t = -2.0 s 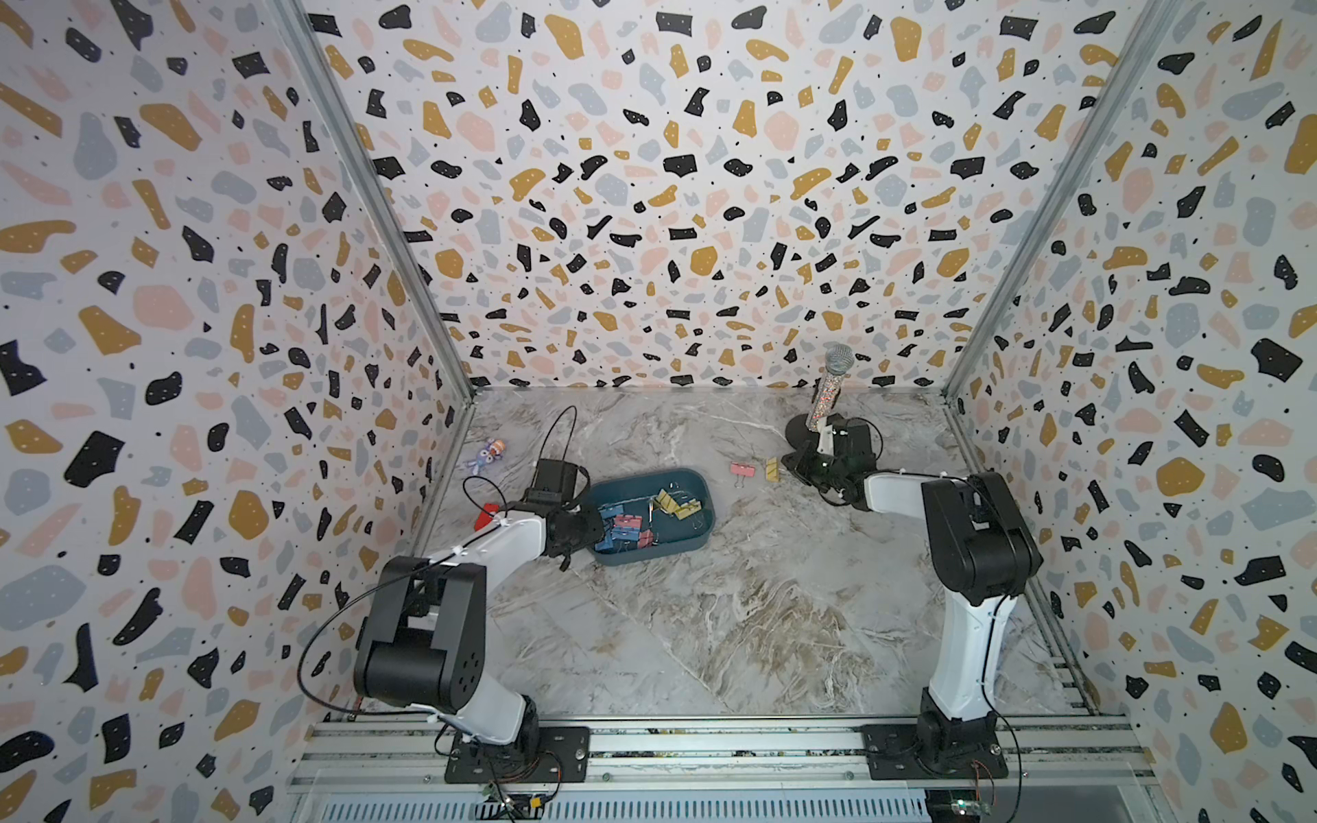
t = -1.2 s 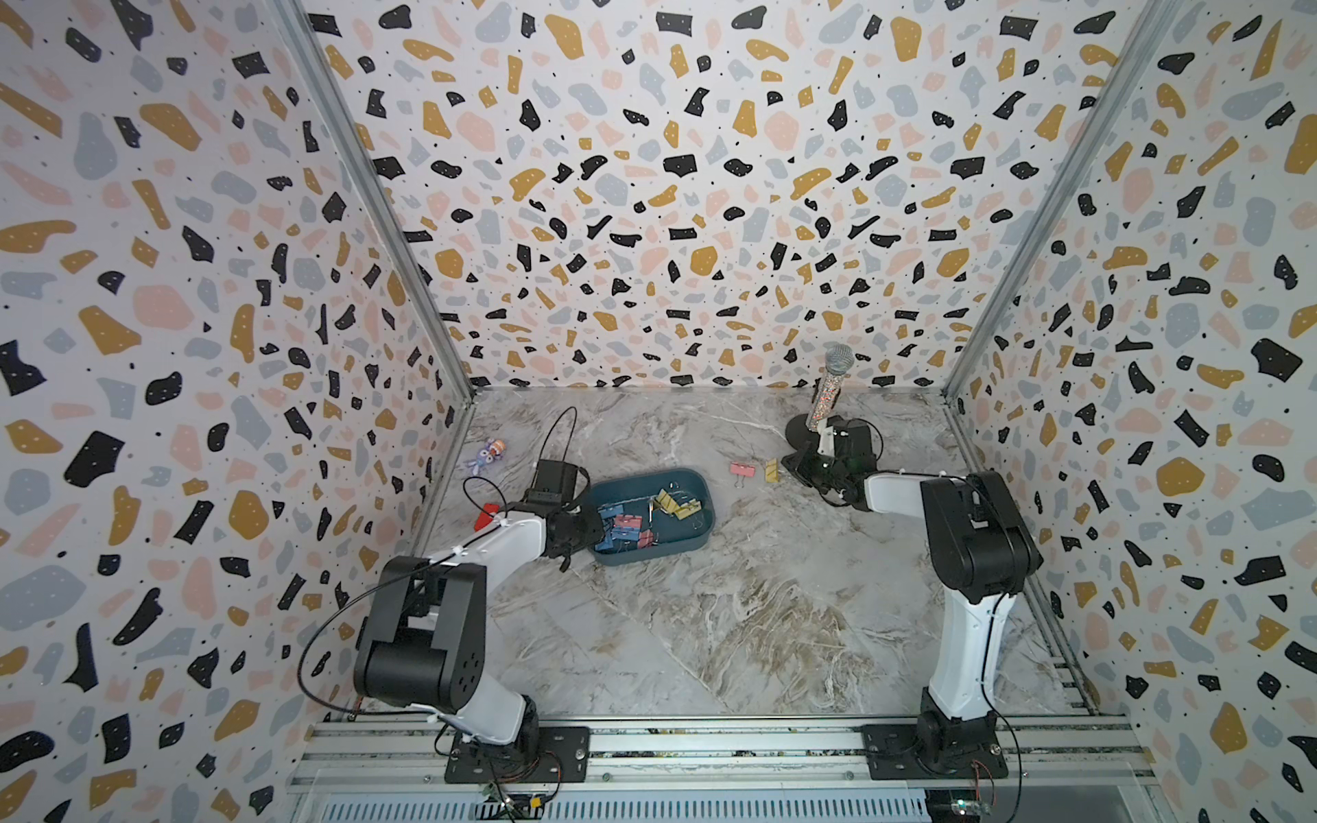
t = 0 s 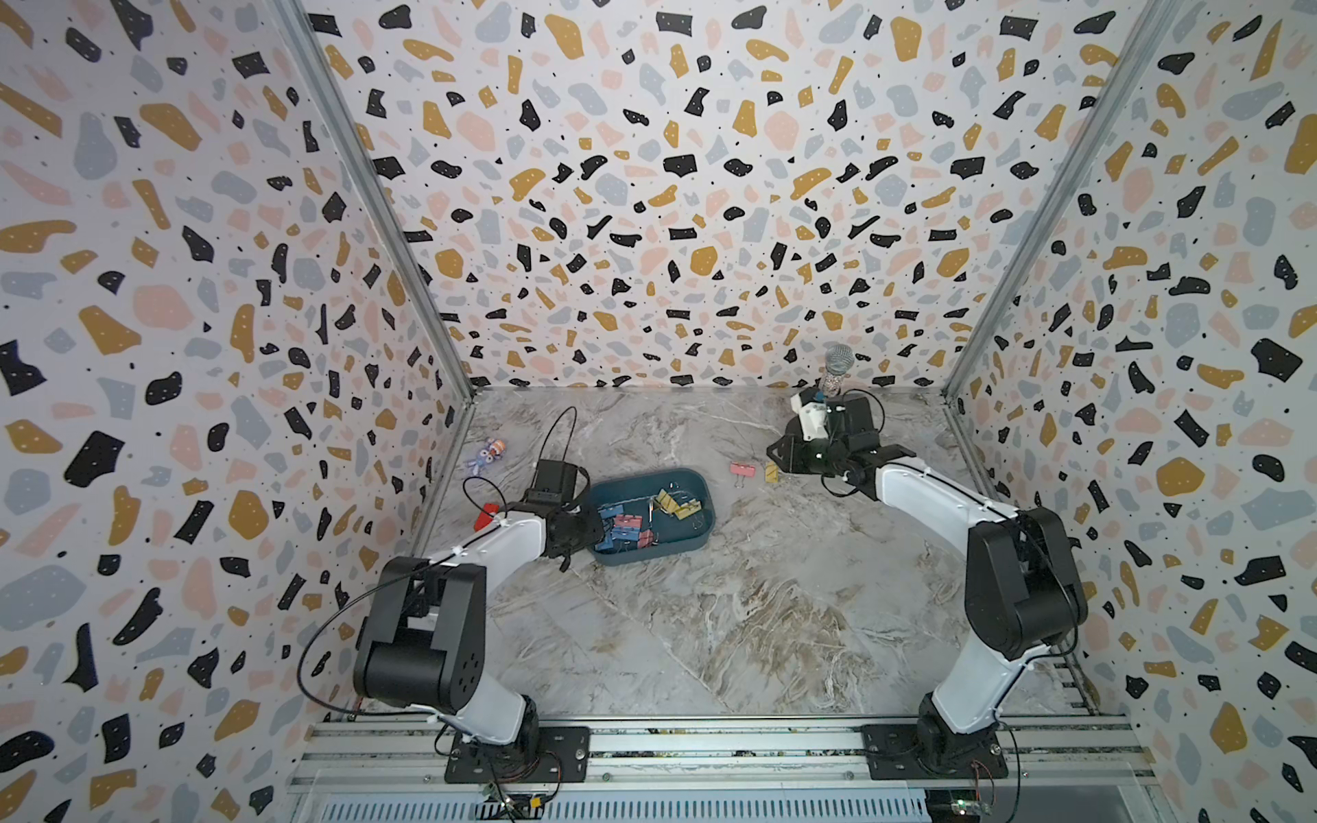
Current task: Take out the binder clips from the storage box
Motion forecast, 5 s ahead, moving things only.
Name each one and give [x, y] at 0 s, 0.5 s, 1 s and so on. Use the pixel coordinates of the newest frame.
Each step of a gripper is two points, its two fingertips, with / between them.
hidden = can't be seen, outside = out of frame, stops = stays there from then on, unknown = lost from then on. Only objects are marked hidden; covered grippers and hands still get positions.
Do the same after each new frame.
yellow binder clip: [667, 500] [667, 500] [667, 500] [667, 500] [667, 500] [667, 500] [667, 500] [667, 500] [674, 493] [699, 469] [740, 457]
robot's right gripper: [765, 450]/[775, 451] [697, 477]/[706, 474] [678, 482]/[687, 479] [672, 482]/[680, 479] [666, 485]/[675, 482] [665, 483]/[674, 480] [665, 485]/[672, 483] [667, 486]/[669, 485] [668, 478]/[669, 478] [682, 451]/[682, 451] [756, 444]/[756, 444]

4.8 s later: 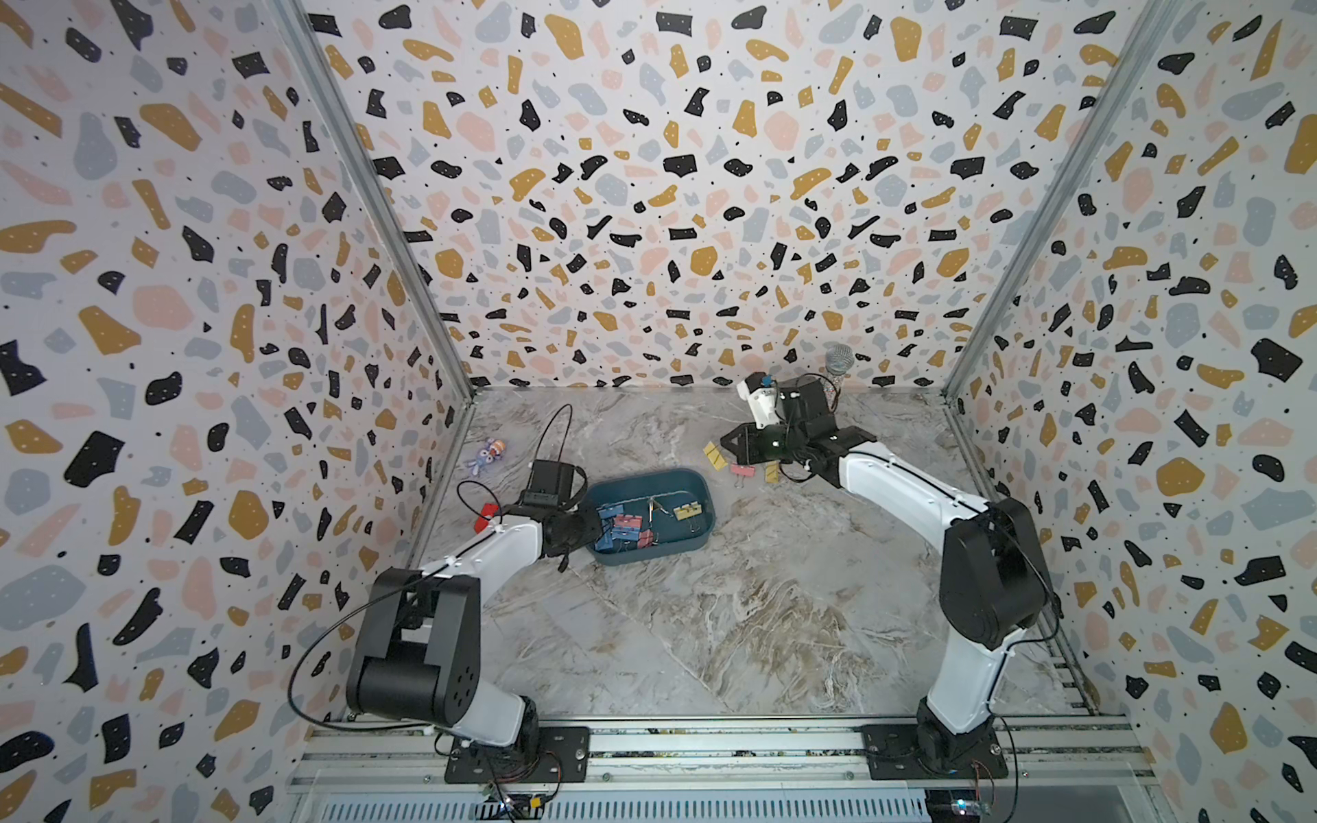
yellow binder clip: [714, 455] [780, 461] [813, 465] [811, 470] [809, 474] [809, 480] [809, 477] [809, 477] [809, 477] [809, 477] hidden
robot's right gripper: [721, 440]/[722, 440] [791, 446]/[792, 446] [827, 454]/[827, 454] [823, 466]/[823, 466] [823, 465]/[823, 465] [821, 470]/[821, 470] [822, 468]/[823, 468] [821, 465]/[826, 470] [829, 456]/[836, 462] [771, 441]/[780, 440] [708, 489]/[714, 482]

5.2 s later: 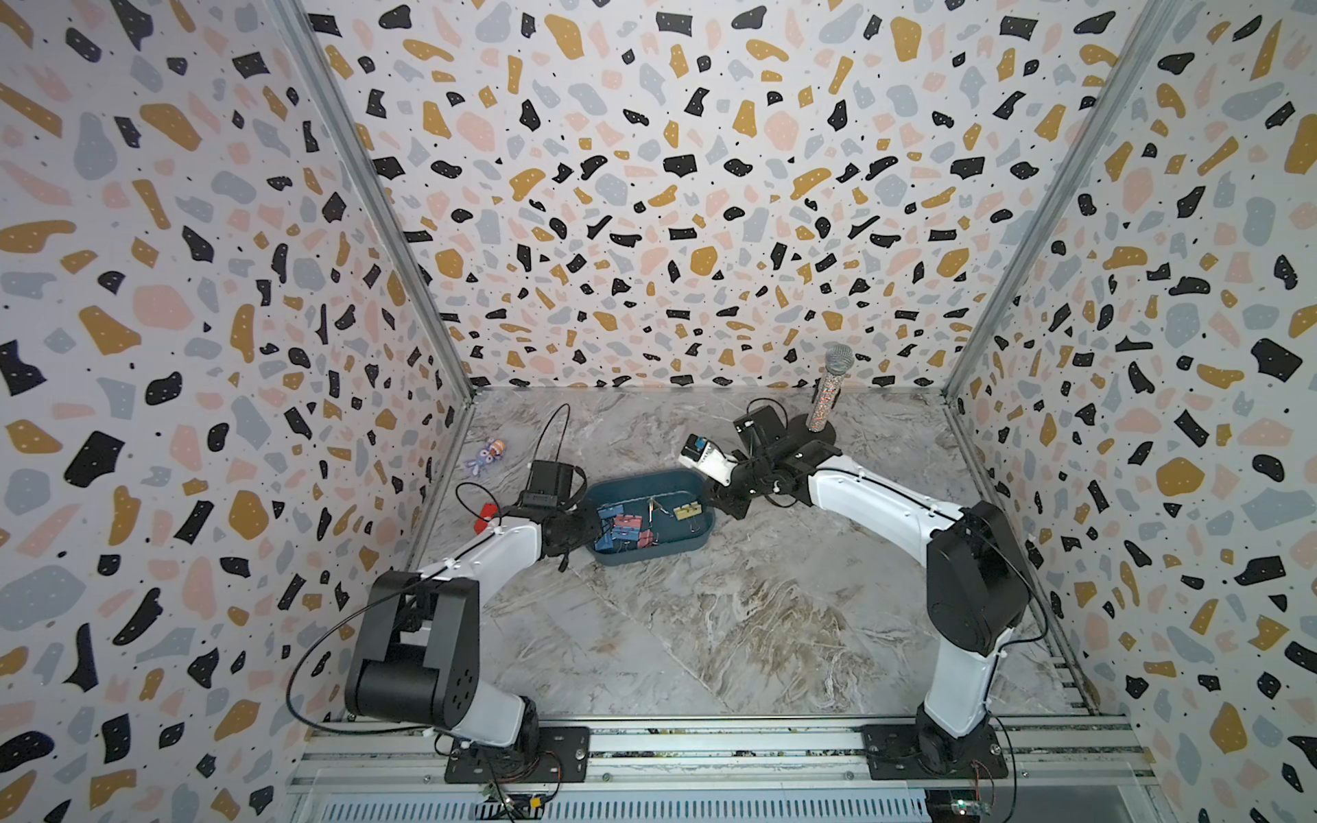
yellow binder clip: [687, 508] hidden hidden hidden hidden hidden hidden hidden [696, 500] [735, 485] [787, 473]
robot's right gripper: [695, 501]/[700, 491] [685, 530]/[686, 517] [689, 521]/[689, 509] [686, 519]/[686, 506] [684, 517]/[684, 504] [687, 515]/[686, 506] [686, 512]/[686, 507] [683, 504]/[683, 503] [686, 493]/[687, 492] [724, 462]/[724, 462] [801, 448]/[801, 448]

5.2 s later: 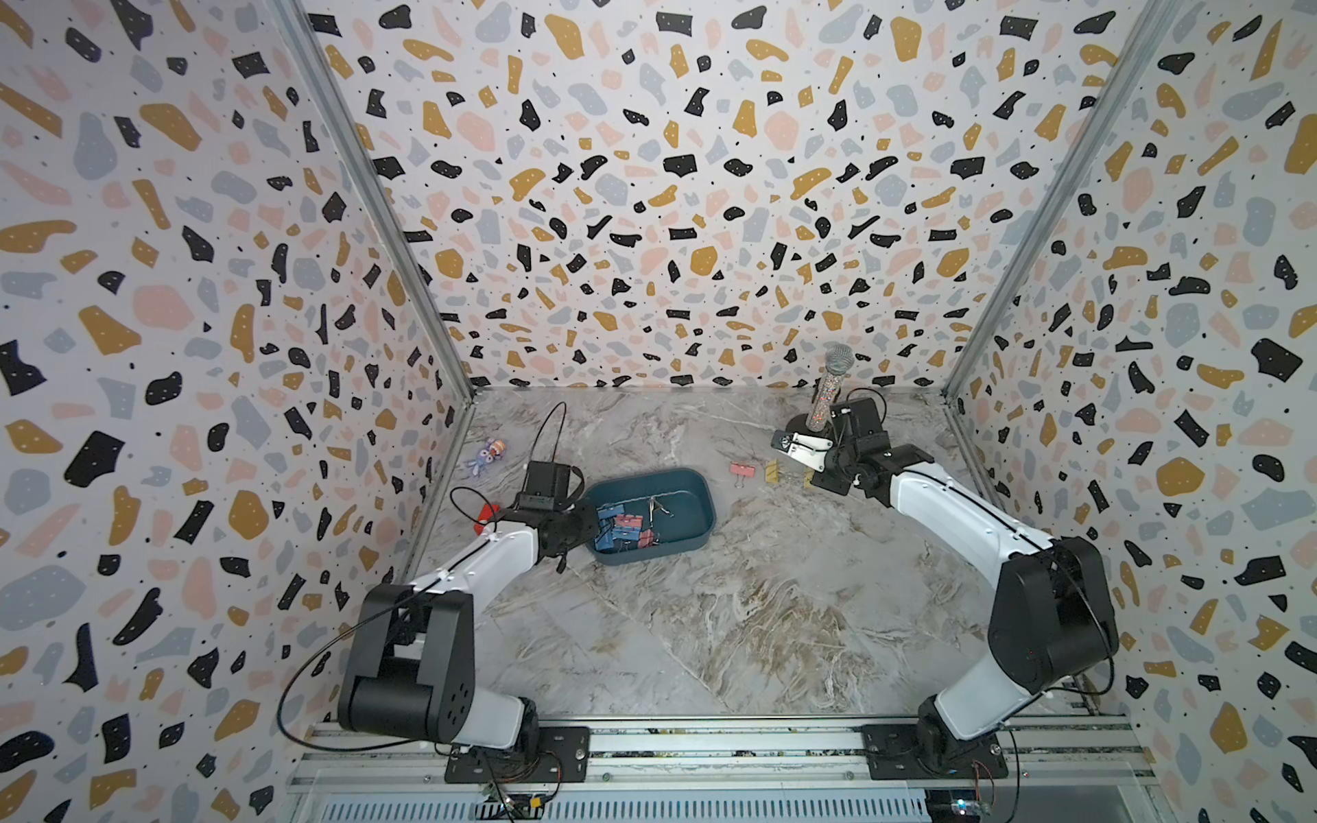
yellow binder clip: [803, 475] hidden hidden hidden hidden [807, 504] stops
robot's right gripper: [816, 456]/[816, 455] [821, 470]/[821, 469] [808, 486]/[808, 486] [800, 495]/[800, 494] [806, 489]/[806, 489] [811, 498]/[812, 497] [812, 498]/[812, 497] [812, 499]/[812, 497] [810, 508]/[812, 497] [794, 492]/[797, 479] [731, 488]/[734, 474]

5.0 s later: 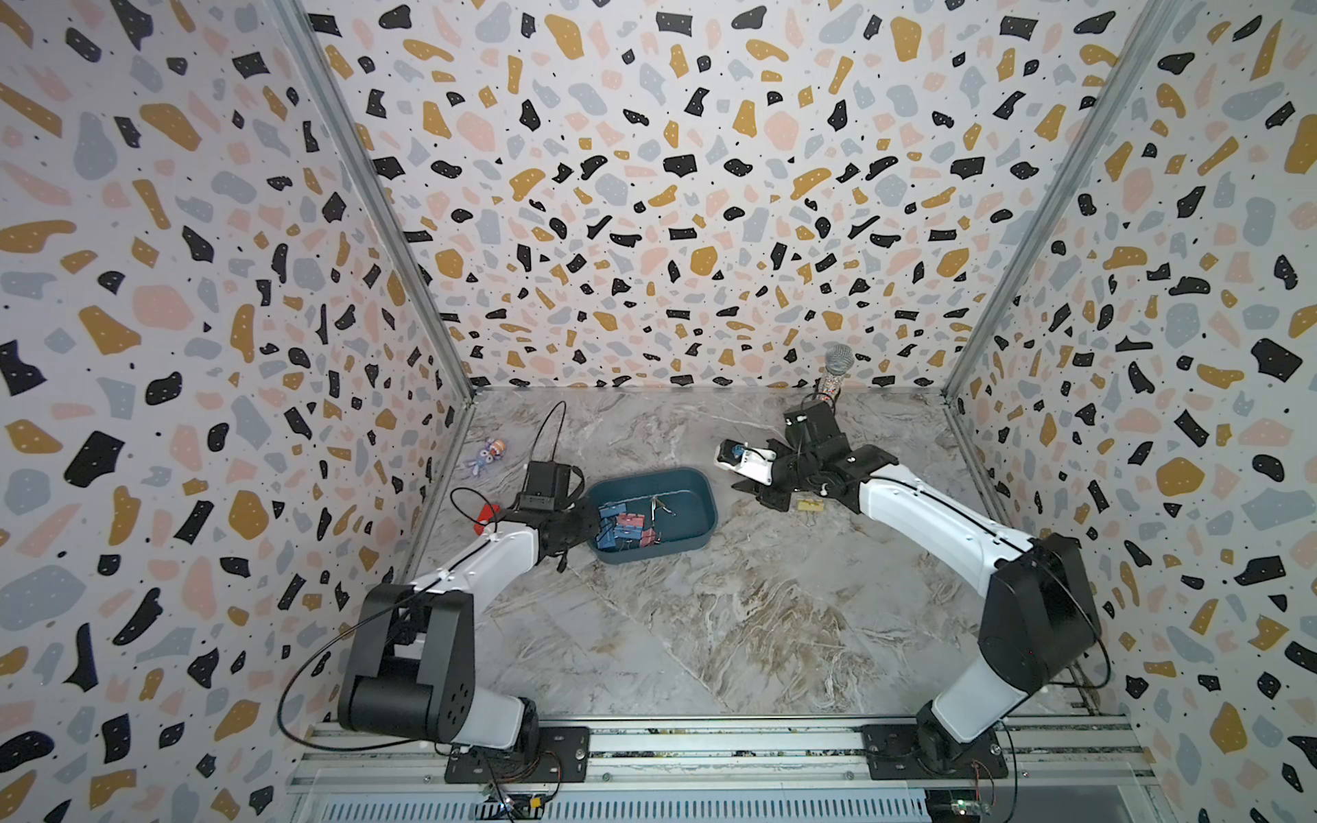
yellow binder clip: [658, 504] [658, 504] [658, 504] [658, 504] [658, 504] [658, 504] [654, 508] [652, 502] [664, 478] [671, 463] hidden
robot's right gripper: [731, 488]/[734, 474] [672, 499]/[673, 489] [668, 505]/[669, 495] [668, 519]/[669, 507] [666, 522]/[669, 510] [666, 520]/[668, 509] [668, 515]/[668, 515] [667, 509]/[667, 509] [666, 476]/[666, 475] [718, 458]/[718, 458] [768, 459]/[768, 459]

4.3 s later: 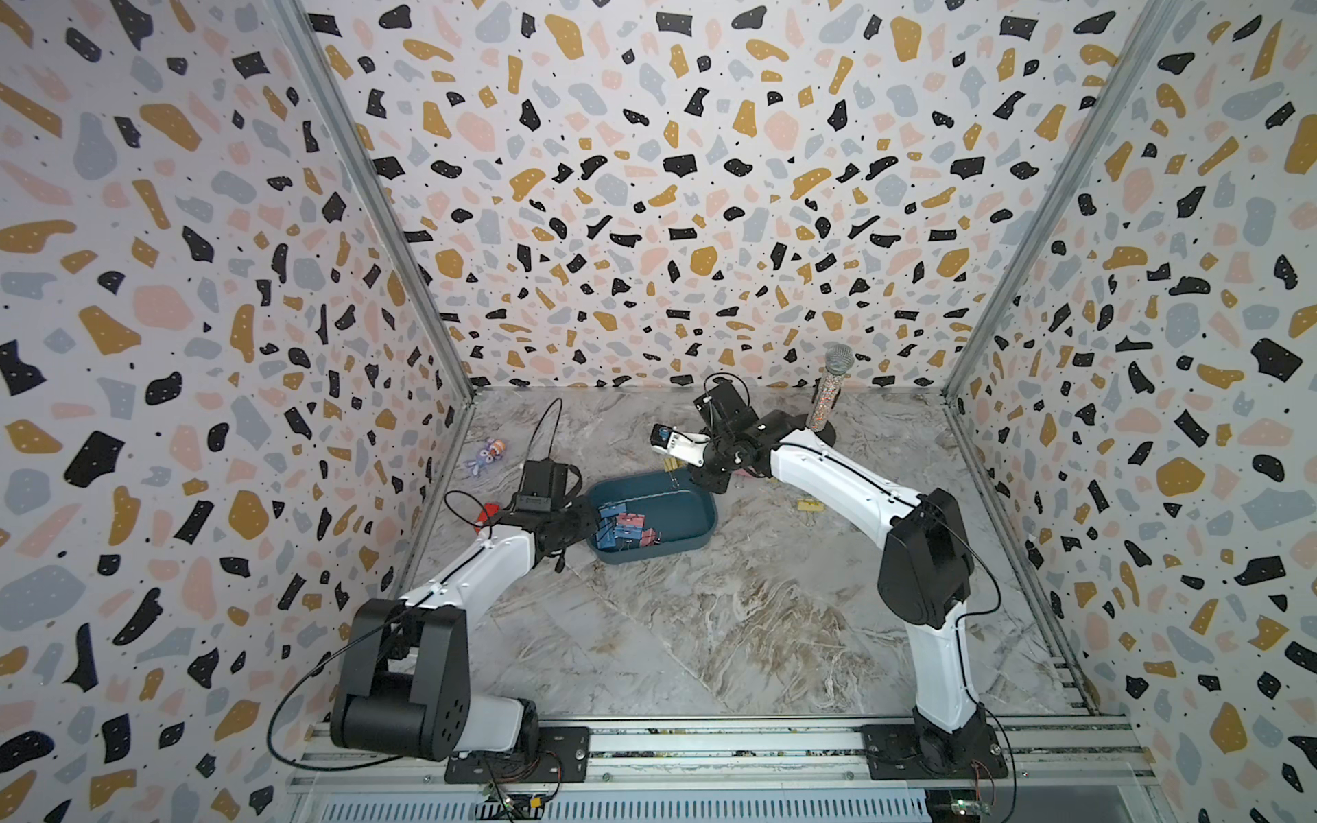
robot's right gripper: [689, 468]/[689, 467] [755, 455]/[755, 454] [789, 466]/[789, 466] [806, 476]/[806, 475] [807, 488]/[807, 487] [806, 492]/[806, 492] [804, 497]/[804, 497] stops

